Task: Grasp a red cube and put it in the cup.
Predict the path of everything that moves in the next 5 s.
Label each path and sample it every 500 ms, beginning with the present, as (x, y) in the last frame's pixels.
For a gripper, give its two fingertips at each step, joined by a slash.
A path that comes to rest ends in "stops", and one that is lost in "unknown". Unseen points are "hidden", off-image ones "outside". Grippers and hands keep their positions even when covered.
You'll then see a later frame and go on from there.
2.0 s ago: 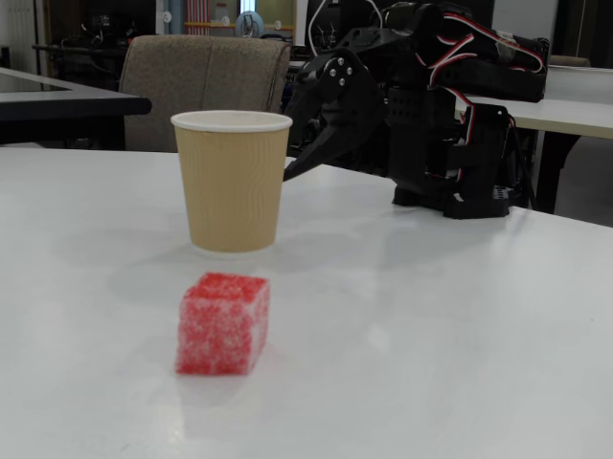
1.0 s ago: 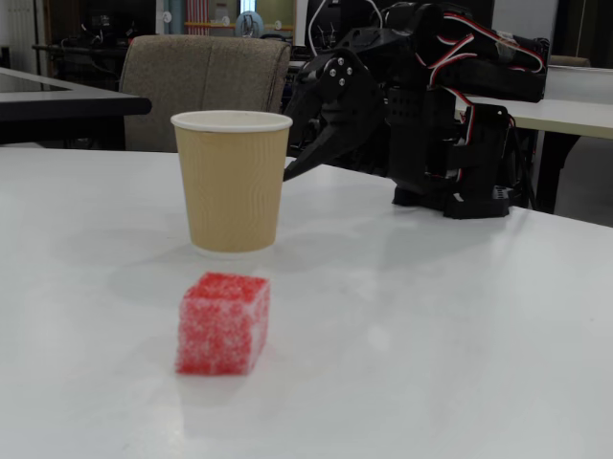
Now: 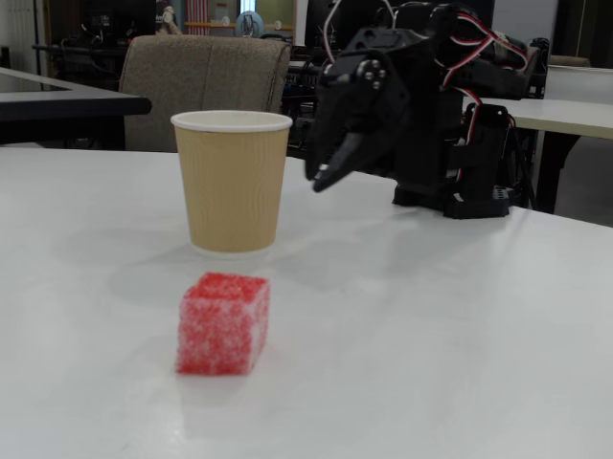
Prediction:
gripper: (311, 207)/(311, 207) (394, 223)/(394, 223) (437, 238)/(437, 238) (394, 221)/(394, 221) (355, 192)/(355, 192) (298, 189)/(298, 189) (219, 201)/(232, 204) (244, 219)/(291, 231) (223, 244)/(282, 262) (182, 275)/(236, 296) (205, 285)/(268, 307)

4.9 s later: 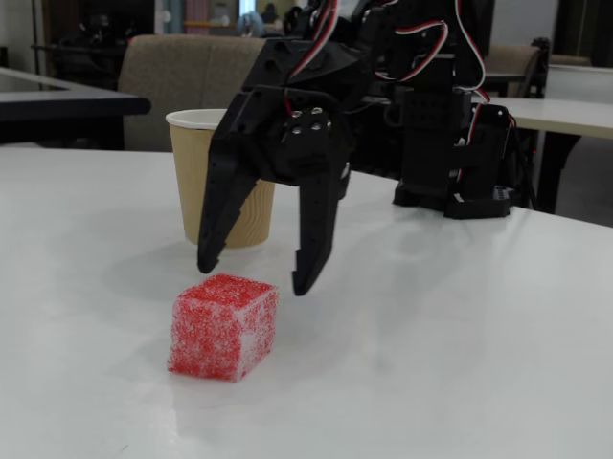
red sponge cube: (223, 327) (235, 330) (235, 330) (213, 328) (198, 327) (198, 327) (202, 327) (208, 329) (213, 331) (210, 331) (199, 329)
gripper: (198, 285)/(259, 307) (227, 290)/(296, 313) (217, 318)/(283, 342) (169, 322)/(234, 351) (151, 332)/(212, 361) (159, 331)/(221, 359) (179, 317)/(244, 345) (174, 315)/(238, 343) (181, 335)/(247, 363) (166, 362)/(233, 392) (153, 362)/(196, 381)

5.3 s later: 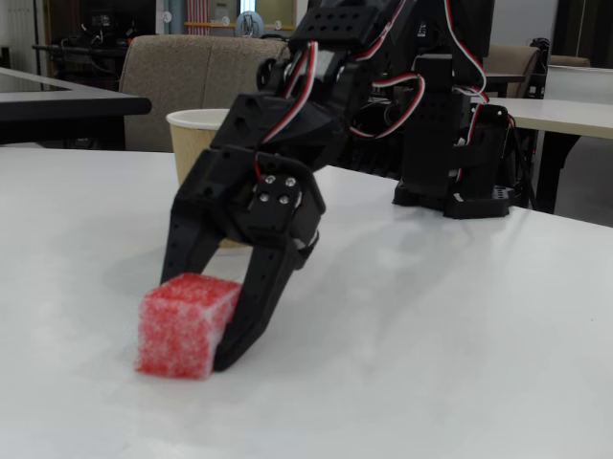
red sponge cube: (189, 326) (206, 232) (235, 119) (230, 71) (222, 50) (217, 40) (212, 39) (207, 37) hidden hidden hidden
gripper: (157, 363)/(189, 378) (168, 278)/(199, 291) (215, 143)/(244, 152) (210, 75)/(234, 81) (191, 65)/(211, 71) (191, 53)/(208, 59) (186, 50)/(201, 55) (183, 51)/(196, 56) (182, 52)/(209, 64) (195, 60)/(219, 66) (204, 74)/(211, 66)

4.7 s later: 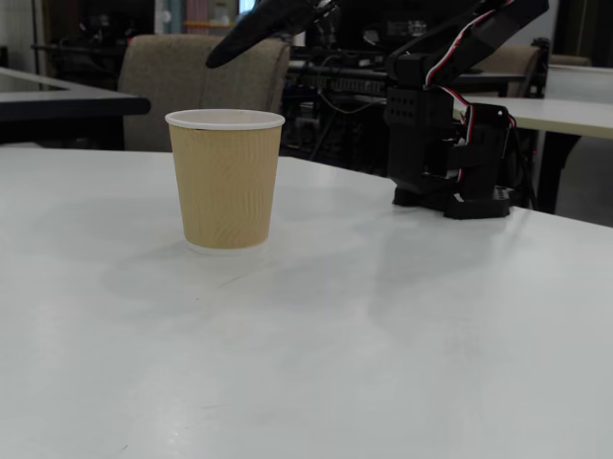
gripper: (195, 58)/(211, 56) (213, 78)/(216, 71) (219, 73)/(219, 68) (208, 87)/(208, 87) (215, 123)/(215, 123) (231, 141)/(231, 141) (256, 169)/(256, 169) (267, 179)/(267, 179) (284, 196)/(284, 196) stops

